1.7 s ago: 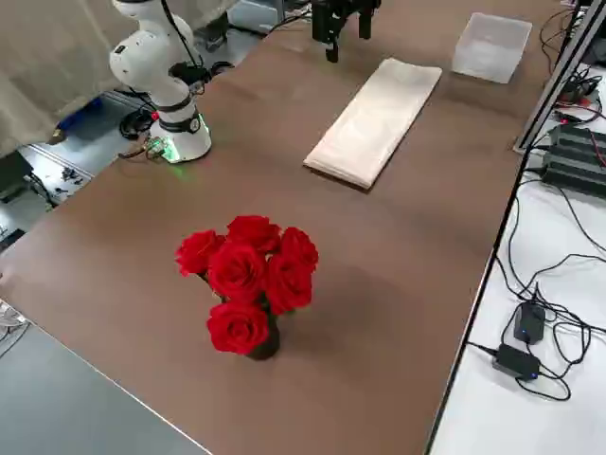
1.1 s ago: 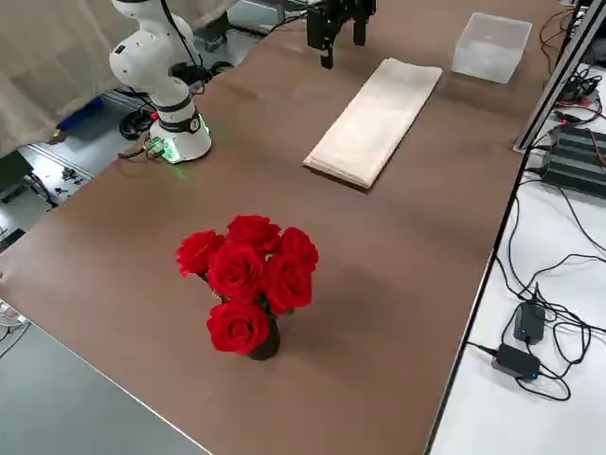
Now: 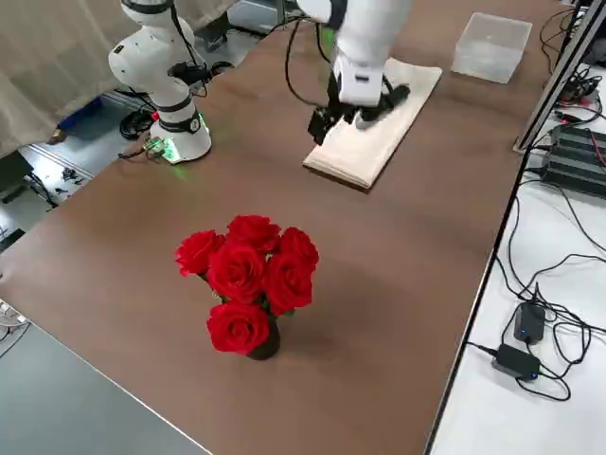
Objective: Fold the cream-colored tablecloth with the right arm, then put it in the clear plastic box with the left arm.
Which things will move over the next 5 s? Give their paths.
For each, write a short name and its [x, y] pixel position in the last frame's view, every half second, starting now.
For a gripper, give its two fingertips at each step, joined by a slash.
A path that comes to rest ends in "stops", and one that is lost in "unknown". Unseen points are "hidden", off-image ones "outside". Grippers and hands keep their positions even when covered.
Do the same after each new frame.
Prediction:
robot's right gripper: [319, 142]/[346, 122] [323, 162]/[348, 143] [328, 180]/[351, 161] [331, 187]/[352, 169] [327, 176]/[347, 158] [332, 174]/[352, 156] [334, 178]/[353, 160] [335, 179]/[353, 161] [336, 182]/[353, 166] [339, 181]/[350, 171] [351, 174]/[354, 171]

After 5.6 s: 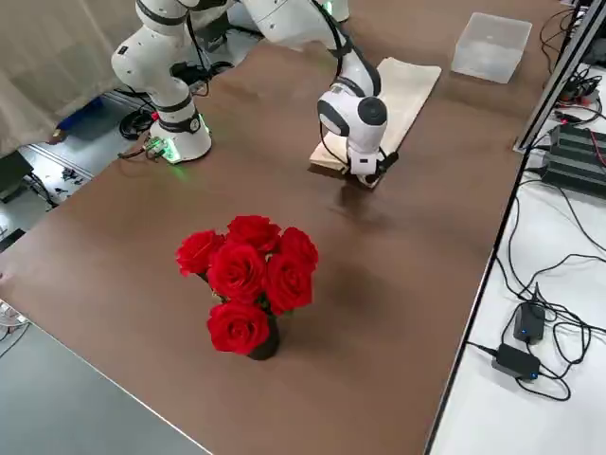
cream-colored tablecloth: [378, 121] [379, 117] [381, 112] [381, 107] [380, 102] [379, 96] [378, 90] [379, 86] [384, 86] [388, 86] [391, 87]
robot's right gripper: [352, 173]/[355, 171] [359, 166]/[361, 163] [358, 149]/[360, 147] [357, 129]/[360, 127] [359, 109]/[362, 106] [360, 90]/[363, 88] [364, 73]/[367, 71] [371, 46]/[374, 44] [384, 59]/[388, 57] [399, 52]/[402, 51] [399, 58]/[403, 57]

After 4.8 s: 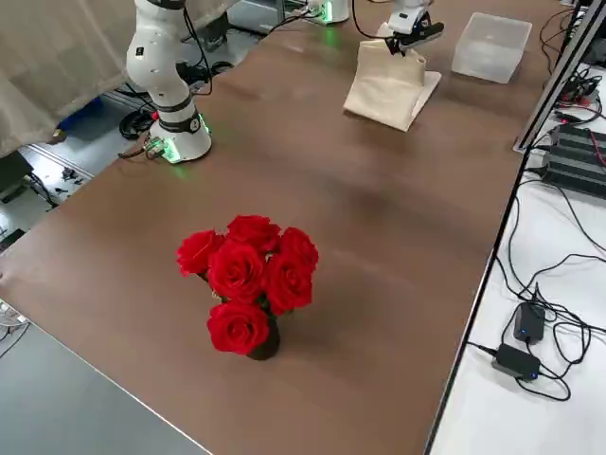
robot's right gripper: [401, 56]/[405, 54] [400, 64]/[403, 62] [401, 77]/[404, 76] [401, 81]/[404, 80] [401, 81]/[404, 80] [400, 69]/[403, 68] [397, 69]/[400, 68] [398, 67]/[401, 66] [397, 70]/[403, 67] [395, 66]/[417, 55] [402, 59]/[424, 45]

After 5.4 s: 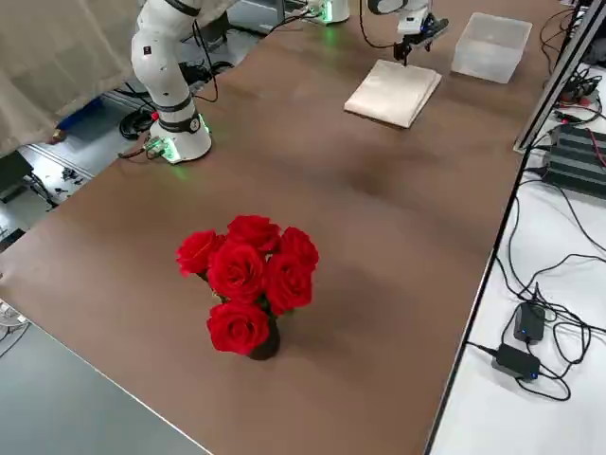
robot's left gripper: outside outside outside outside outside outside [446, 30]/[452, 30] [437, 51]/[443, 50] [431, 62]/[436, 61] [423, 63]/[427, 62] [418, 66]/[423, 65]
robot's right gripper: [405, 64]/[426, 51] [412, 85]/[435, 74] [417, 108]/[442, 95] [393, 132]/[419, 116] [351, 118]/[378, 98] [323, 72]/[351, 53] [317, 48]/[344, 30] [316, 50]/[339, 30] [326, 57]/[348, 37] [338, 81]/[360, 59] [338, 80]/[360, 58]

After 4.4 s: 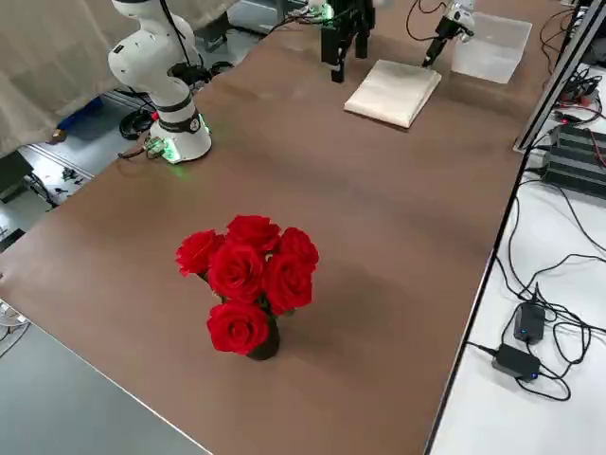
cream-colored tablecloth: [393, 93] [393, 93] [393, 93] [393, 93] [396, 88] [401, 79] [406, 71] [401, 71] [390, 78] [391, 84] [391, 90]
robot's left gripper: [425, 64]/[430, 62] [418, 64]/[423, 64] [418, 70]/[423, 70] [416, 71]/[421, 71] [416, 74]/[417, 74] [423, 70]/[423, 70] [427, 42]/[427, 42] [412, 45]/[412, 45] [399, 67]/[399, 66] [411, 77]/[412, 74] [420, 68]/[421, 62]

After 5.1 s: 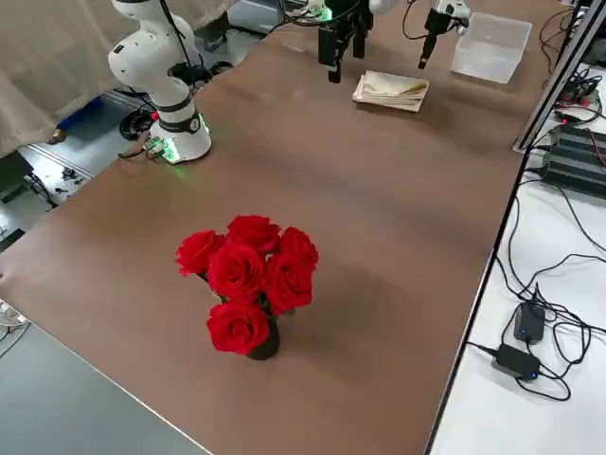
cream-colored tablecloth: [391, 91] [391, 91] [391, 91] [391, 91] [391, 91] [391, 91] [391, 91] [391, 91] [391, 91] [394, 85] [400, 75]
robot's left gripper: [421, 66]/[423, 59] [438, 42]/[438, 38] [439, 31]/[438, 29] [431, 44]/[432, 40] [426, 40]/[427, 39] [416, 51]/[417, 54] [410, 68]/[412, 70] [405, 76]/[407, 77] [406, 79]/[408, 81] [407, 88]/[408, 89] [408, 88]/[408, 88]

